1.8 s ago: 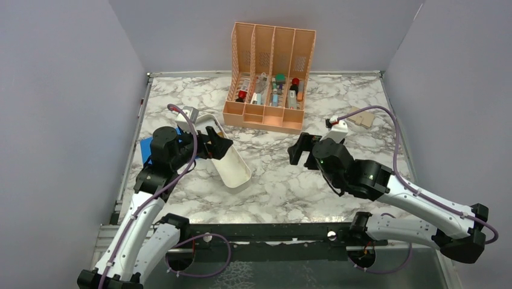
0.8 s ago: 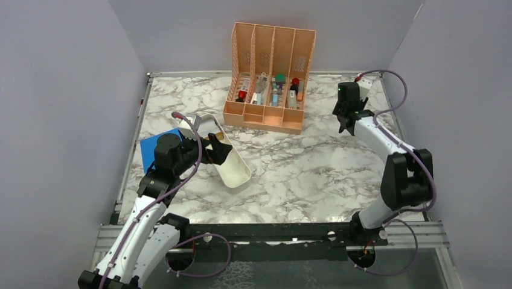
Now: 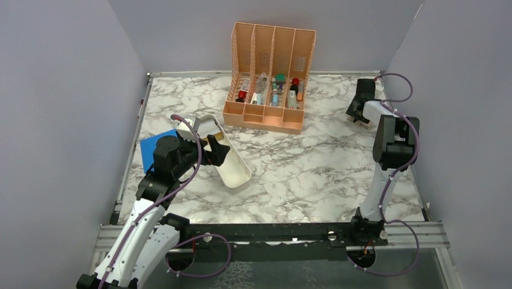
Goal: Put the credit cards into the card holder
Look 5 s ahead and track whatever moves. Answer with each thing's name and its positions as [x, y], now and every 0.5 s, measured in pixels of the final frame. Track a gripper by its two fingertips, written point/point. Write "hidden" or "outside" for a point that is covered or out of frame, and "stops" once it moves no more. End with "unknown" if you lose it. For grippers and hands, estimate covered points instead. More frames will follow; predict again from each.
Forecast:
tan card holder with blue sleeves: [361, 117] [361, 118] [358, 128] [327, 152] [300, 173] [277, 173] [285, 172] [283, 170] [283, 171] [290, 174] [291, 176]
robot's left gripper: [209, 142]/[229, 147] [208, 143]/[229, 147] [220, 147]/[235, 148] [237, 155]/[245, 153] [241, 156]/[249, 154] [246, 159]/[252, 158] [248, 160]/[255, 159] [246, 158]/[252, 158] [245, 155]/[250, 155] [239, 153]/[245, 153] [244, 153]/[249, 153]
robot's right gripper: [353, 115]/[363, 120] [358, 119]/[360, 119] [359, 121]/[359, 121] [331, 128]/[331, 128] [302, 156]/[302, 156] [280, 154]/[281, 154] [289, 164]/[295, 162] [300, 160]/[309, 163] [272, 162]/[289, 166] [285, 164]/[292, 164] [294, 166]/[296, 167]

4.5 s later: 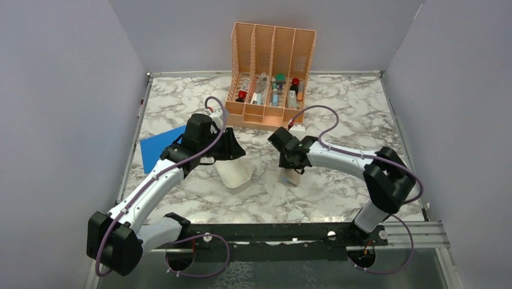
tan card holder with blue sleeves: [290, 174] [291, 176] [299, 175] [281, 178] [286, 178] [291, 177] [293, 178] [294, 179] stops
robot's left gripper: [239, 152]/[245, 153] [244, 153]/[249, 153] [256, 156]/[260, 156] [261, 160]/[264, 161] [272, 172]/[274, 172] [270, 174]/[277, 175] [277, 175]/[283, 177] [282, 175]/[284, 176] stops
robot's right gripper: [285, 164]/[292, 164] [294, 166]/[296, 167] [300, 166]/[301, 166] [288, 166]/[291, 167] [302, 173]/[310, 175] [303, 173]/[310, 174] [303, 173]/[309, 175] [300, 168]/[312, 171] [289, 173]/[302, 175] [286, 176]/[298, 178] [291, 176]/[301, 178]

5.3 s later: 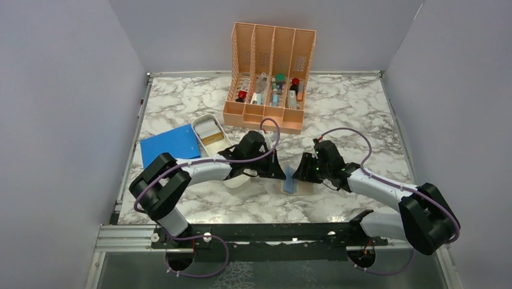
robot's left gripper: [286, 177]/[286, 177] [287, 176]/[287, 176] [282, 179]/[282, 179] [280, 178]/[280, 178] [280, 175]/[281, 176] [273, 161]/[277, 161] [246, 131]/[257, 138] [212, 123]/[223, 136] [206, 124]/[216, 139] stops

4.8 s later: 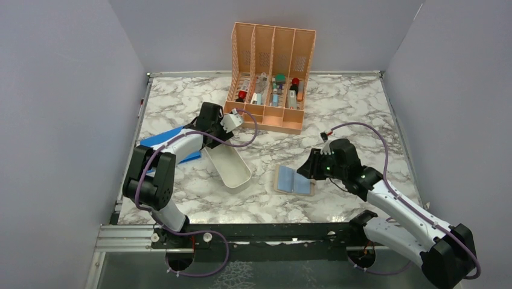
gold credit card: hidden hidden hidden hidden hidden hidden [213, 133] hidden [273, 161] [284, 174] [290, 182]
robot's left gripper: [208, 126]/[215, 139] [209, 127]/[214, 136] [209, 128]/[213, 135] [211, 131]/[213, 134] [213, 135]/[213, 135] [213, 131]/[213, 131] [213, 127]/[213, 127] [228, 106]/[228, 106] [268, 149]/[268, 149] [284, 173]/[284, 173] [290, 178]/[290, 178]
robot's right gripper: [298, 171]/[303, 171] [298, 171]/[303, 171] [298, 171]/[303, 171] [298, 171]/[304, 171] [298, 171]/[304, 170] [299, 170]/[304, 170] [299, 170]/[304, 170] [296, 172]/[308, 172] [300, 172]/[318, 177] [308, 178]/[316, 181] [309, 180]/[315, 182]

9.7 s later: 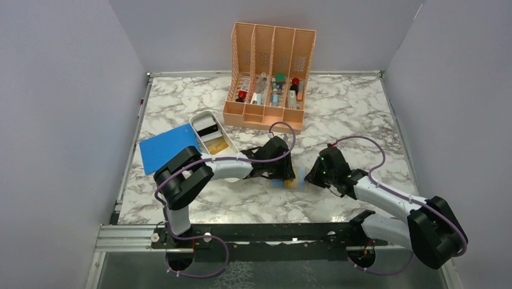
gold credit card: [291, 178] [293, 178] [295, 179] [298, 181] [301, 183] [301, 181] stops
robot's left gripper: [287, 177]/[294, 177] [285, 176]/[292, 176] [290, 175]/[298, 175] [292, 177]/[299, 177] [297, 177]/[303, 177] [295, 179]/[301, 179] [293, 178]/[300, 178] [291, 175]/[297, 175] [290, 175]/[296, 175] [291, 175]/[297, 175] [286, 156]/[292, 155]
robot's right gripper: [305, 179]/[308, 180] [305, 179]/[308, 180] [305, 179]/[308, 180] [307, 180]/[310, 181] [309, 178]/[315, 181] [311, 180]/[315, 182] [312, 175]/[312, 175] [307, 170]/[307, 170] [307, 173]/[308, 174] [307, 175]/[318, 180] [305, 177]/[313, 181]

